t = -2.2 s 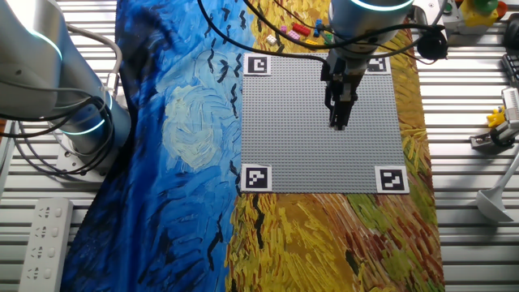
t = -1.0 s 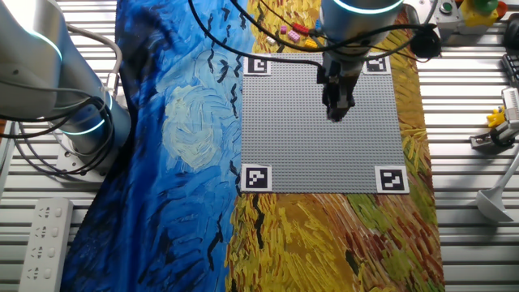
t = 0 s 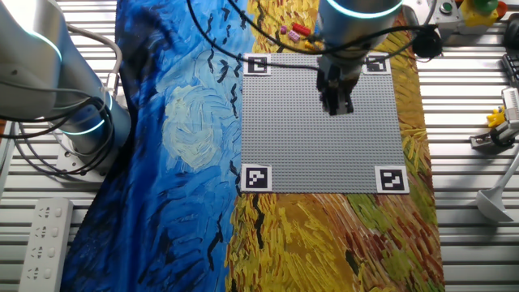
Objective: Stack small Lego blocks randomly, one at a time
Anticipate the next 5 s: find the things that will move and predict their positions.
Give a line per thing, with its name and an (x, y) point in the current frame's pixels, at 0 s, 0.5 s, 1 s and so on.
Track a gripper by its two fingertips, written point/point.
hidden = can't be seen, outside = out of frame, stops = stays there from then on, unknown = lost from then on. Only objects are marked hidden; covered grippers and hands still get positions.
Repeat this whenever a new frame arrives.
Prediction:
gripper: (328, 107)/(328, 107) (340, 129)/(340, 129) (342, 114)/(342, 114) (343, 110)/(343, 110) (342, 101)/(342, 101) (338, 77)/(338, 77) (337, 77)/(337, 77) (334, 52)/(334, 52) (334, 49)/(334, 49) (333, 44)/(333, 44) (331, 36)/(331, 36)

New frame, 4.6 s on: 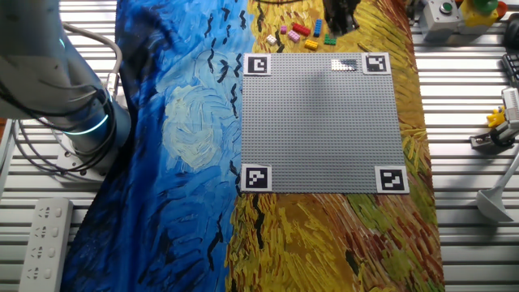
gripper: (332, 41)/(332, 41) (330, 35)/(330, 35) (326, 36)/(329, 40) (319, 34)/(324, 45) (317, 32)/(322, 44) (317, 29)/(322, 41) (318, 31)/(321, 43) (316, 35)/(317, 47) (315, 37)/(316, 46) (315, 39)/(315, 45) (314, 43)/(314, 48)

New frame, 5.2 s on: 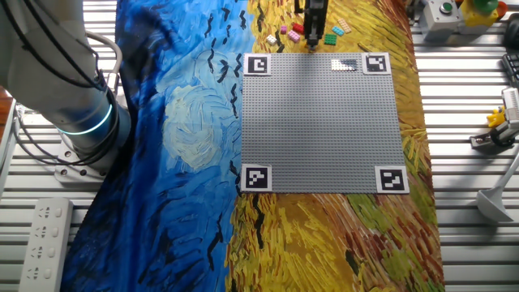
yellow Lego brick: (311, 45) (311, 45) (311, 45) (313, 49) (316, 54) (318, 58) stops
gripper: (312, 44)/(311, 49) (312, 44)/(311, 50) (312, 45)/(312, 49) (316, 46)/(316, 49) (319, 55)/(320, 59) stops

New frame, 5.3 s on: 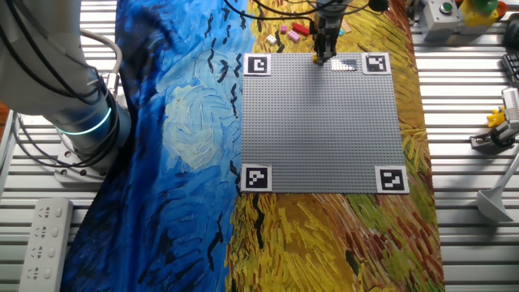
yellow Lego brick: (319, 59) (319, 59) (319, 58) (319, 58) (318, 58) (318, 58) (318, 60) (318, 62) (318, 64) (313, 83) (311, 92)
gripper: (320, 58)/(320, 62) (320, 58)/(320, 62) (319, 58)/(320, 62) (320, 57)/(320, 61) (319, 57)/(320, 61) (319, 57)/(320, 61) (320, 60)/(320, 64) (319, 61)/(320, 65) (319, 62)/(320, 66) (312, 87)/(313, 91) (311, 91)/(313, 95)

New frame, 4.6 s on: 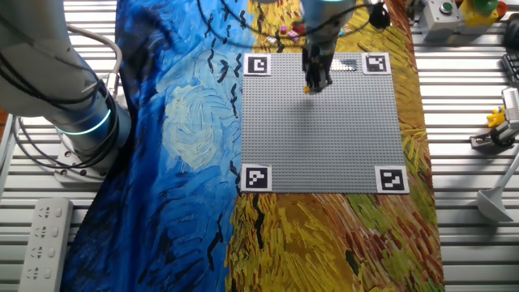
yellow Lego brick: (311, 89) (311, 92) (311, 104) (312, 115) (311, 125) (311, 130) (310, 132) stops
gripper: (311, 90)/(312, 94) (311, 91)/(313, 95) (313, 116)/(314, 120) (313, 117)/(315, 122) (313, 125)/(314, 129) (314, 129)/(314, 134) (313, 131)/(313, 136) stops

